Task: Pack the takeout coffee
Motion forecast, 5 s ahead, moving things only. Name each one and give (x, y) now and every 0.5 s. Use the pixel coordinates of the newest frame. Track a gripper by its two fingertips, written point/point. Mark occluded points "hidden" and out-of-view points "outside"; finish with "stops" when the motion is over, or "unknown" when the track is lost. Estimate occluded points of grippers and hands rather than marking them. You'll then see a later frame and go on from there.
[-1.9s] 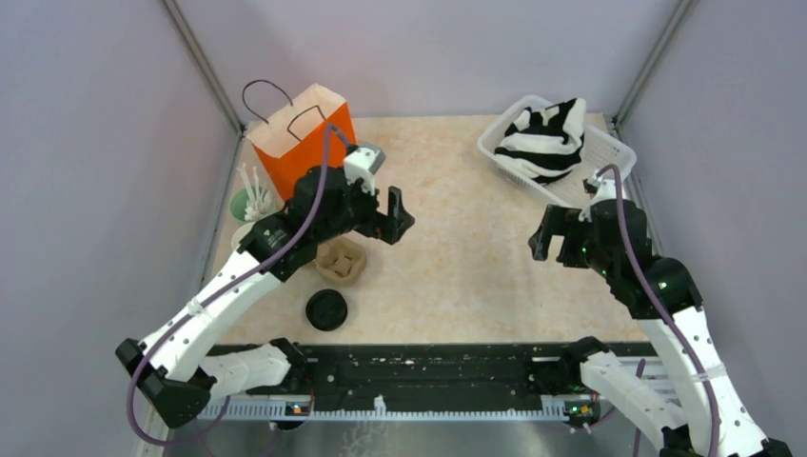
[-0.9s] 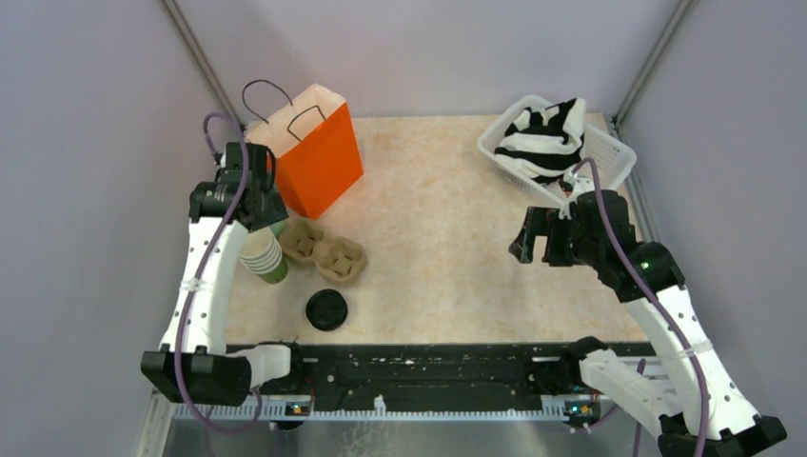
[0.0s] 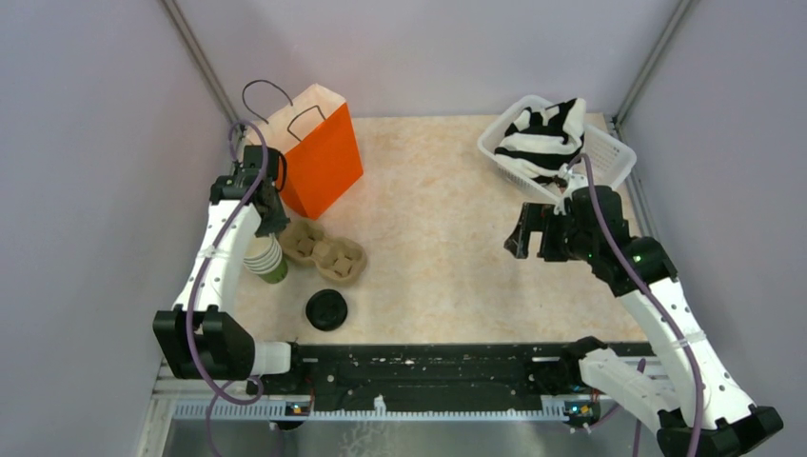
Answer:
green paper cup: (261, 251) (261, 251) (258, 253) (255, 255) (256, 257) (255, 256) (252, 254) (251, 251) (253, 233) (307, 208) (405, 238)
stack of paper cups: (264, 256) (264, 256) (261, 258) (257, 261) (258, 264) (257, 264) (255, 266) stops
robot's left gripper: (267, 232)/(273, 230) (267, 231)/(269, 231) (262, 232)/(262, 232) (258, 234)/(258, 234) (258, 235)/(258, 235) (262, 236)/(262, 236) (263, 234)/(263, 234) (261, 232)/(261, 232) (251, 207)/(251, 207) (300, 195)/(300, 195) (418, 231)/(418, 231)
robot's right gripper: (507, 242)/(543, 244) (503, 243)/(538, 244) (501, 243)/(536, 244) (498, 245)/(533, 245) (498, 245)/(533, 244) (498, 245)/(533, 244) (498, 246)/(532, 244) (497, 246)/(531, 245) (497, 247)/(531, 246) (498, 246)/(532, 246) (515, 253)/(552, 258)

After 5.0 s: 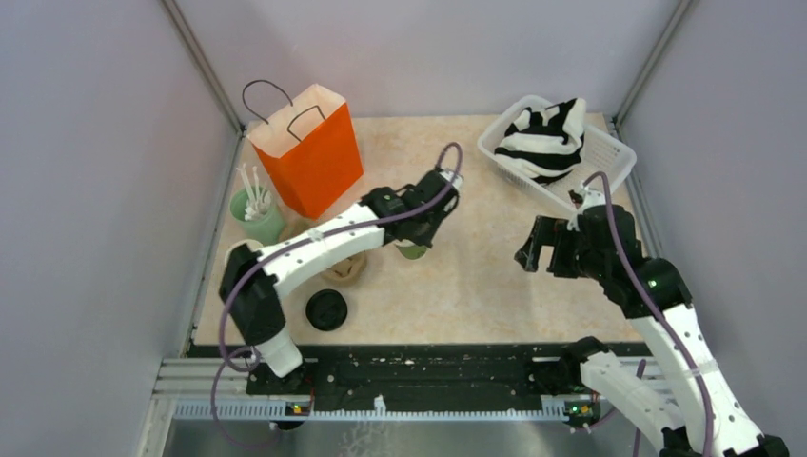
green paper cup: (411, 240) (461, 254) stops
black cup lid: (327, 308) (327, 308) (327, 308) (327, 308) (327, 308) (327, 308) (327, 308) (326, 306) (326, 291) (337, 267) (410, 234)
robot's left gripper: (423, 233)/(423, 233) (477, 255)/(477, 255) (452, 241)/(479, 262) (330, 280)/(365, 279) (331, 299)/(345, 298) (339, 303)/(346, 303) (340, 304)/(346, 304) (343, 304)/(344, 304) (339, 300)/(339, 300) (353, 258)/(353, 258) (411, 226)/(411, 226)
robot's right gripper: (518, 253)/(555, 258) (546, 256)/(586, 265) (546, 259)/(586, 268) (532, 263)/(569, 270) (525, 261)/(562, 267) (523, 260)/(559, 265) (522, 260)/(558, 265) (521, 259)/(557, 265) (521, 260)/(556, 265) (516, 261)/(551, 266) (477, 245)/(497, 253)

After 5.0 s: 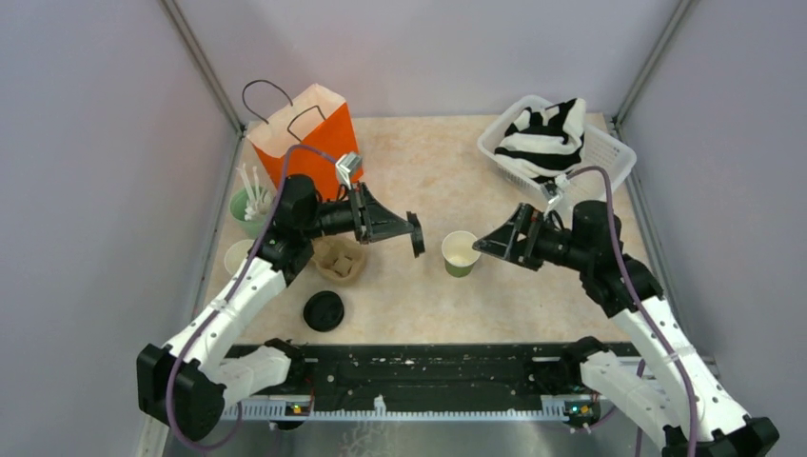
black cup lid: (415, 234) (435, 236) (436, 235) (433, 236) (435, 236) (436, 236) (436, 236) (439, 237) (446, 241) (465, 236) (464, 248)
robot's left gripper: (413, 226)/(413, 226) (429, 228)/(429, 228) (430, 228)/(430, 228) (430, 230)/(430, 230) (430, 230)/(430, 230) (430, 230)/(430, 230) (430, 230)/(430, 230) (430, 230)/(430, 230) (421, 234)/(425, 227) (380, 227)/(406, 221) (355, 216)/(389, 217)
robot's right gripper: (474, 243)/(494, 252) (439, 227)/(449, 236) (439, 227)/(450, 235) (443, 227)/(453, 233) (435, 236)/(445, 241) (435, 233)/(447, 239) (434, 231)/(444, 236) (434, 230)/(443, 236) (438, 232)/(449, 238) (451, 231)/(483, 229) (449, 247)/(481, 236)

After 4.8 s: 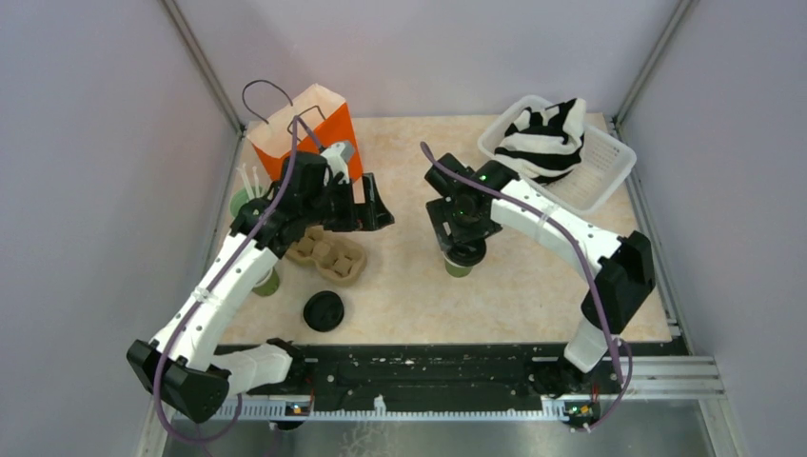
robot's left gripper: (359, 218)/(392, 218) (354, 216)/(388, 218) (375, 227)/(405, 230) (434, 240)/(458, 240) (440, 241)/(459, 241) (442, 241)/(453, 240) (443, 242)/(453, 240) (444, 242)/(453, 240) (444, 242)/(452, 240) (441, 243)/(448, 242) (440, 237)/(455, 235)
robot's right gripper: (450, 247)/(481, 237) (447, 248)/(479, 236) (458, 234)/(492, 231) (482, 245)/(502, 255) (476, 242)/(491, 251) (473, 243)/(486, 251) (477, 245)/(488, 254) (483, 251)/(491, 259) (480, 248)/(488, 256) (476, 248)/(485, 255) (478, 238)/(492, 247)

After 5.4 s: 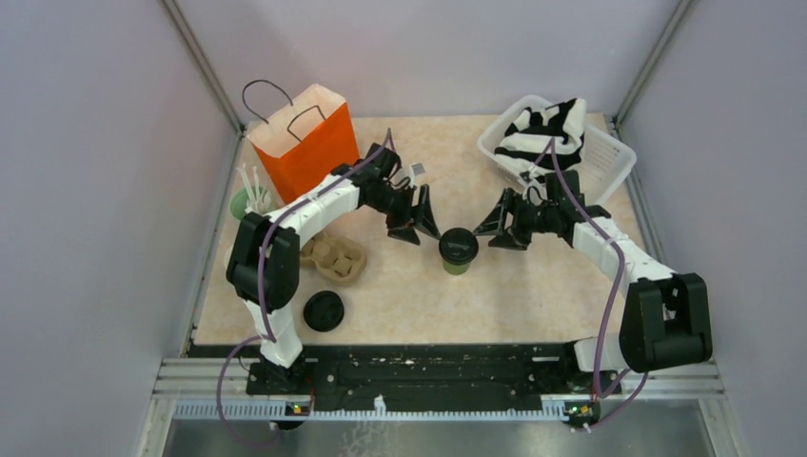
robot's left gripper: (421, 242)/(440, 236) (424, 243)/(436, 239) (426, 245)/(438, 241) (429, 246)/(440, 242) (430, 246)/(440, 243) (431, 248)/(438, 246) (423, 246)/(438, 244) (419, 231)/(446, 229) (439, 229)/(459, 226) (439, 237)/(454, 233) (437, 234)/(452, 230)
robot's right gripper: (475, 233)/(488, 243) (478, 238)/(486, 246) (476, 239)/(483, 245) (475, 238)/(482, 244) (475, 239)/(481, 245) (475, 240)/(481, 247) (474, 233)/(485, 243) (469, 237)/(486, 252) (466, 243)/(476, 255) (460, 222)/(470, 231) (463, 244)/(479, 256)

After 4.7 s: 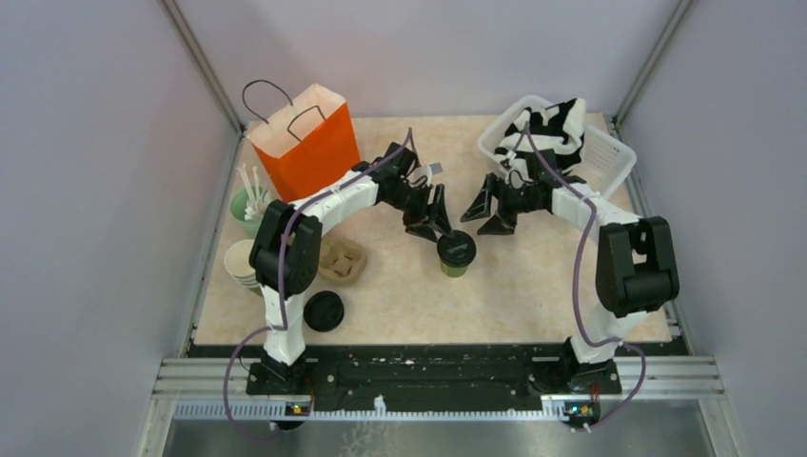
robot's left gripper: (436, 238)/(453, 234) (436, 235)/(450, 231) (439, 236)/(449, 233) (436, 243)/(444, 240) (433, 249)/(440, 247) (423, 244)/(443, 239) (429, 244)/(446, 239) (430, 250)/(443, 245) (421, 248)/(443, 241) (422, 262)/(443, 256) (423, 269)/(438, 263)
robot's right gripper: (463, 220)/(477, 232) (460, 252)/(475, 264) (459, 261)/(470, 269) (464, 262)/(472, 271) (465, 262)/(472, 272) (465, 248)/(478, 260) (458, 250)/(471, 261) (460, 258)/(470, 269) (457, 241)/(472, 253) (456, 248)/(470, 260) (455, 251)/(465, 264)

